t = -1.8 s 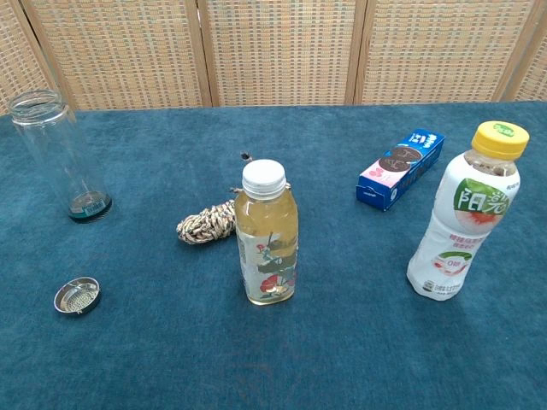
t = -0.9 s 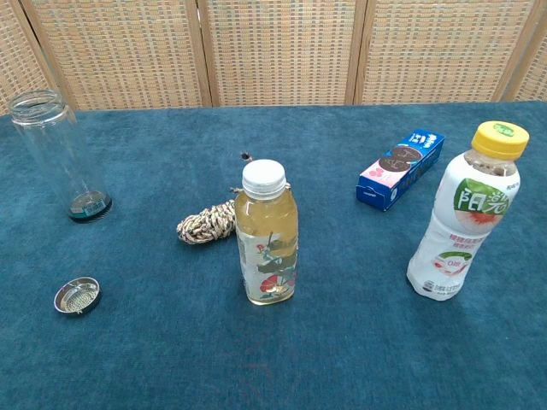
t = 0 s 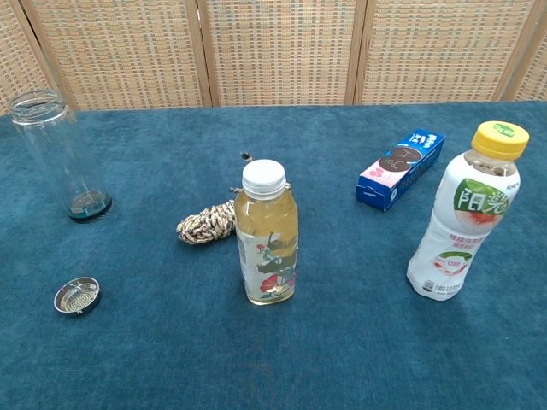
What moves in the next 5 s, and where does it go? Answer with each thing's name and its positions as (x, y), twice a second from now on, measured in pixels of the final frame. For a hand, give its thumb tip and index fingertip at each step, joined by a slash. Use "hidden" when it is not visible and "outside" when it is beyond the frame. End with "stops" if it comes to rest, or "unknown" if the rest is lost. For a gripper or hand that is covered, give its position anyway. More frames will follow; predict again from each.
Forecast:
round metal tea strainer: (78, 296) (78, 296) (78, 296) (78, 296) (78, 296) (78, 296) (78, 296) (75, 299) (79, 281) (80, 241) (73, 120)
black and silver robot hand: outside (0, 266)/(16, 244) (12, 273)/(28, 254) (36, 280)/(50, 264) (56, 284)/(67, 270) (63, 287)/(72, 275) (67, 290)/(74, 280) (71, 290)/(71, 284) (74, 273)/(73, 269) (75, 230)/(75, 224) (67, 104)/(65, 96)

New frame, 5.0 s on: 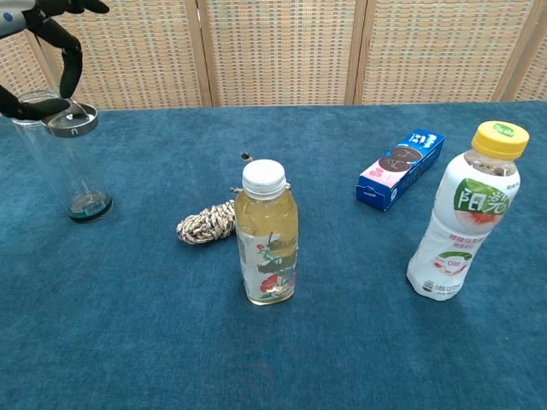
round metal tea strainer: (73, 120) (48, 91) (26, 86) (21, 87) (28, 95) (33, 102) (38, 109) stops
black and silver robot hand: (67, 104)/(65, 96) (44, 77)/(42, 69) (20, 71)/(18, 64) (15, 72)/(12, 65) (21, 81)/(19, 75) (25, 88)/(23, 82) (20, 89)/(33, 78) (19, 83)/(45, 59) (4, 86)/(31, 58) (0, 101)/(27, 76) (0, 118)/(33, 96)

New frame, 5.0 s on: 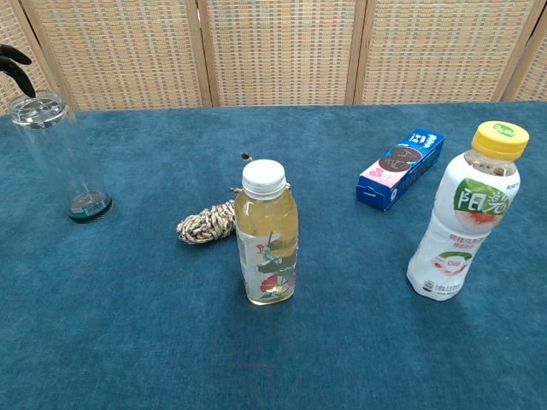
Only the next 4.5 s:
black and silver robot hand: (0, 118)/(33, 96) (0, 118)/(32, 96) (0, 122)/(35, 101) (0, 126)/(32, 105) (0, 122)/(36, 100) (3, 121)/(40, 99) (5, 122)/(43, 101) (3, 124)/(41, 102) (0, 85)/(36, 61) outside

